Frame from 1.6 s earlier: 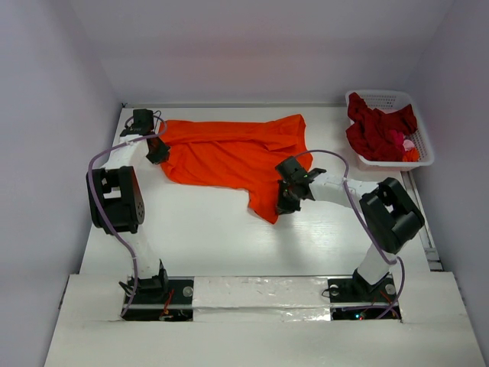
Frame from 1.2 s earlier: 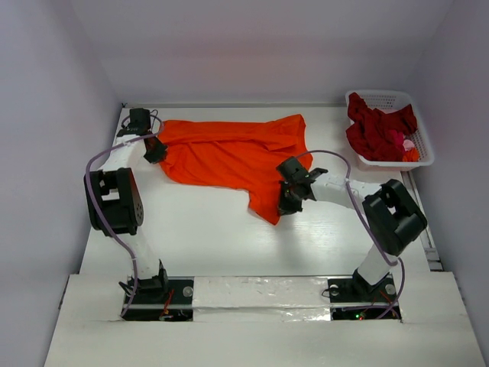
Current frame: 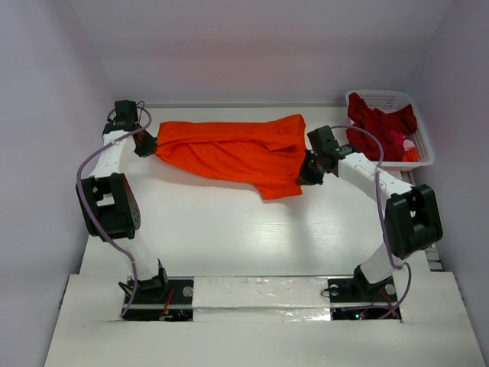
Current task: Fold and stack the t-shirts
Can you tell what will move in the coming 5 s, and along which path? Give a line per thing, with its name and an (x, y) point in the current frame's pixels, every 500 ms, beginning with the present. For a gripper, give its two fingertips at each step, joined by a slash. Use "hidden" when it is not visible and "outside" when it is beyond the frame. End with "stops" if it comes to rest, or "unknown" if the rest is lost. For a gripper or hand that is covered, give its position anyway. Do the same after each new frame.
orange t-shirt: (241, 151) (244, 153) (247, 156) (253, 165) (258, 173) (258, 177) (258, 180) stops
robot's left gripper: (154, 151)/(155, 151) (155, 159)/(156, 158) (156, 170)/(157, 169) (159, 181)/(160, 180) (160, 184)/(160, 183) (162, 188)/(163, 187) (163, 183)/(164, 182) (163, 178)/(163, 177) (162, 175)/(163, 174) stops
robot's right gripper: (298, 183)/(298, 183) (304, 181)/(304, 181) (308, 184)/(308, 184) (315, 206)/(315, 206) (318, 210)/(318, 210) (318, 220)/(318, 220) (310, 220)/(310, 220) (302, 230)/(316, 234) (301, 241)/(316, 243) (304, 238)/(316, 240) (305, 235)/(315, 237)

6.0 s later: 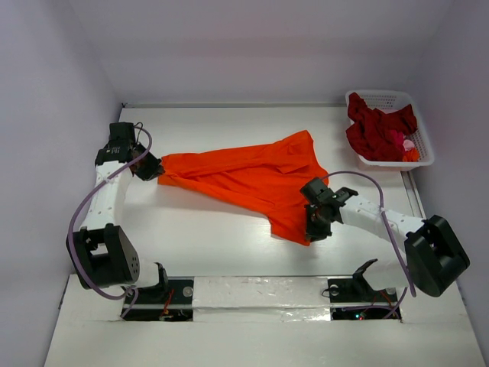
orange t-shirt: (260, 183) (260, 183) (257, 177) (255, 174) (254, 173) (252, 172) (248, 171) stops
robot's right gripper: (306, 240)/(310, 240) (308, 241)/(308, 241) (295, 217)/(295, 217) (293, 214)/(293, 214) (299, 205)/(299, 205) (300, 193)/(300, 193) (308, 181)/(308, 181) (311, 177)/(311, 177) (311, 174)/(311, 174) (311, 168)/(311, 168) (309, 164)/(309, 164)

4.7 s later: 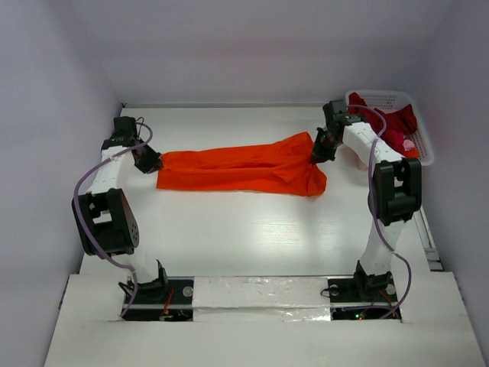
robot's left gripper: (161, 167)/(162, 166) (161, 169)/(162, 168) (162, 168)/(162, 168) (150, 167)/(158, 157) (151, 159)/(156, 152) (163, 157)/(165, 155) stops
robot's right gripper: (312, 163)/(312, 163) (308, 166)/(308, 166) (306, 163)/(306, 163) (303, 155)/(314, 159) (302, 150)/(312, 154) (272, 174)/(281, 175) (277, 174)/(286, 176) (276, 175)/(285, 176) (277, 179)/(282, 179) (279, 178)/(279, 178) (274, 163)/(274, 163)

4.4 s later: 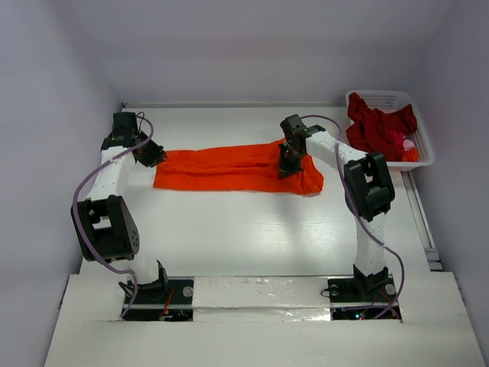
robot's left gripper: (164, 159)/(166, 156) (164, 159)/(166, 156) (164, 158)/(166, 156) (164, 158)/(166, 156) (165, 159)/(167, 156) (166, 160)/(168, 158) (166, 160)/(168, 158) (166, 161)/(168, 158) (166, 161)/(168, 159) (170, 158)/(172, 156) (156, 131)/(156, 130)
robot's right gripper: (279, 179)/(279, 179) (274, 162)/(274, 162) (275, 160)/(275, 160) (273, 157)/(274, 157) (274, 147)/(284, 148) (293, 150)/(293, 150) (293, 165)/(293, 165) (290, 161)/(290, 161) (295, 143)/(295, 143) (292, 140)/(292, 140) (224, 173)/(224, 173)

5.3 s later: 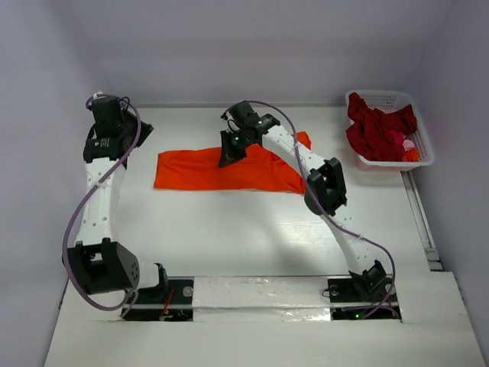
orange t-shirt: (245, 167) (245, 167) (245, 167) (246, 167) (249, 167) (260, 170) (278, 186) (280, 213) (277, 225) stops
robot's left gripper: (152, 128)/(152, 127) (167, 154)/(168, 154) (177, 164)/(178, 163) (178, 167)/(178, 166) (179, 173)/(180, 173) (196, 185)/(197, 185) (241, 221)/(242, 221) (246, 264)/(247, 264) (239, 280)/(240, 280) (255, 219)/(257, 219) (293, 182)/(294, 183)
robot's right gripper: (219, 168)/(219, 168) (228, 150)/(228, 150) (250, 116)/(250, 116) (251, 130)/(251, 130) (252, 130)/(252, 130) (258, 126)/(258, 126) (268, 118)/(268, 118) (280, 119)/(280, 119) (291, 138)/(291, 138) (290, 137)/(290, 137) (299, 133)/(299, 133)

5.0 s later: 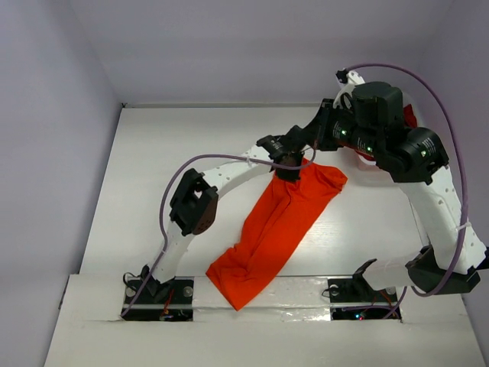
orange t-shirt: (277, 226) (277, 226) (275, 225) (274, 223) (267, 213) (261, 202) (254, 192) stops
robot's left gripper: (294, 182)/(295, 182) (314, 174)/(315, 174) (309, 179)/(310, 179) (295, 167)/(296, 167) (276, 155)/(277, 154) (246, 139)/(247, 139) (240, 138)/(241, 137) (237, 135)/(242, 129) (207, 129)/(225, 117) (198, 206)/(219, 194) (203, 224)/(221, 213)
robot's right gripper: (299, 132)/(299, 132) (298, 133)/(298, 133) (298, 135)/(298, 135) (298, 135)/(298, 135) (297, 137)/(297, 137) (293, 143)/(293, 143) (290, 143)/(290, 143) (287, 147)/(287, 147) (274, 170)/(295, 171) (271, 197)/(291, 202) (271, 204)/(285, 211)

